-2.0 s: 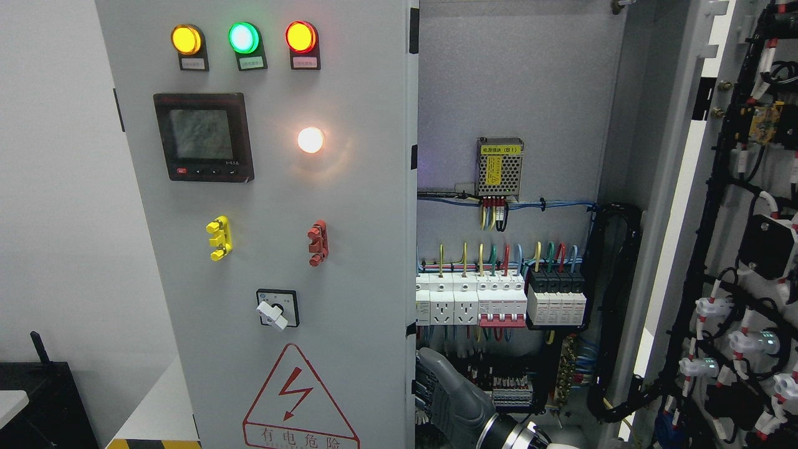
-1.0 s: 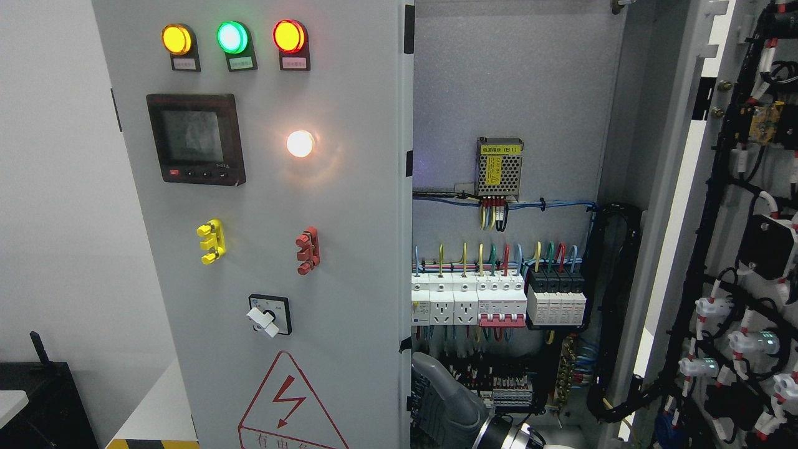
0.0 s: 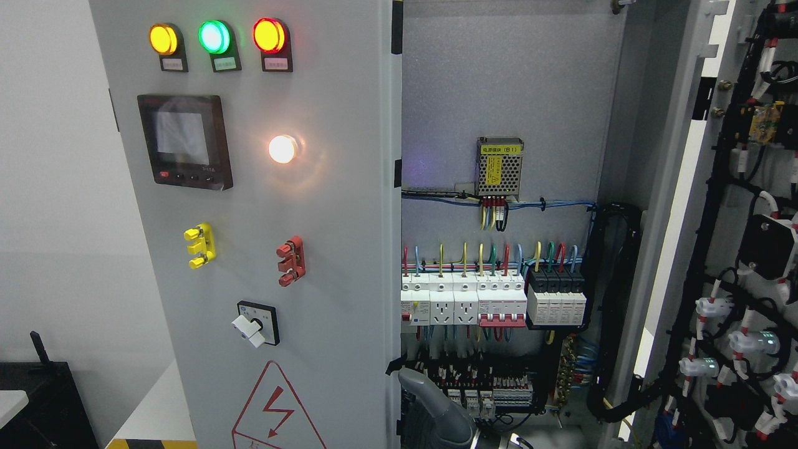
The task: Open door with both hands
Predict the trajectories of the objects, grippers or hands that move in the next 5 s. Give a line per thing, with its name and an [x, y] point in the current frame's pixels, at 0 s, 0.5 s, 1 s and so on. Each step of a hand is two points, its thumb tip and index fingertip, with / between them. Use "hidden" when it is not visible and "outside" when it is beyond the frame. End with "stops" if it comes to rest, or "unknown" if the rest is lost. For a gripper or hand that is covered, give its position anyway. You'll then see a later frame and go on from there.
grey cabinet door with indicator lights and meter: [269, 217] [263, 217] [256, 218] [244, 218] [226, 219] [206, 220] [186, 221] [167, 222] [149, 223] [135, 224] [121, 224]
right robot hand: [399, 370]/[380, 389] [392, 379]/[372, 397] [380, 392]/[359, 410] [363, 409]/[343, 425] [337, 426]/[317, 438] outside outside outside outside outside outside

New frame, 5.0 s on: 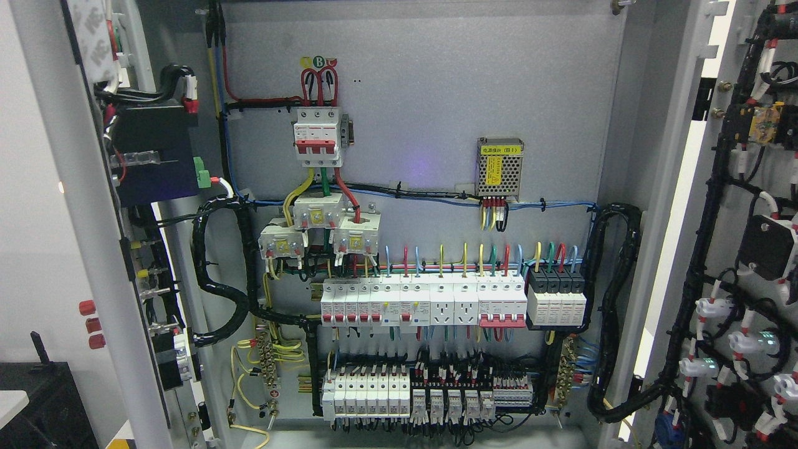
grey cabinet door with indicator lights and meter: [121, 224] [108, 224] [96, 224] stops
robot's right hand: outside outside outside outside outside [375, 438] [420, 445] outside outside outside outside

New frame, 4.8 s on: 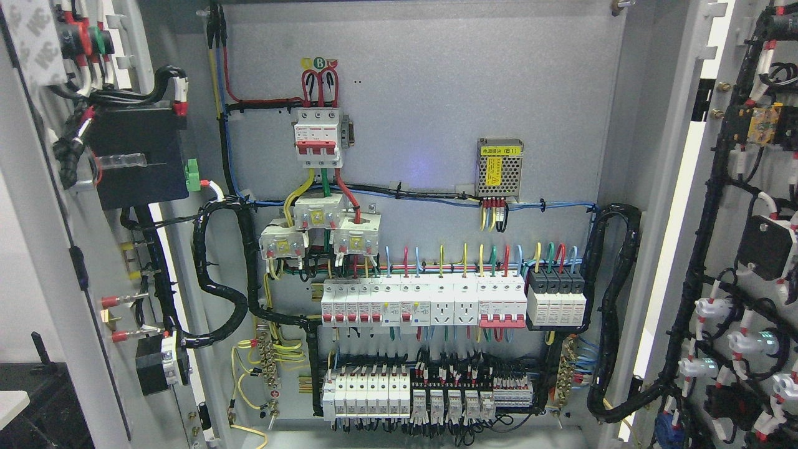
grey cabinet door with indicator lights and meter: [97, 224] [97, 224] [97, 224] [97, 224] [97, 224] [88, 227] [69, 234] [56, 239] [48, 241] [41, 243] [34, 243]
grey cabinet door with wired switches: [746, 249] [746, 249] [746, 249] [746, 249] [746, 249] [746, 249] [749, 249] [754, 249] [758, 249] stops

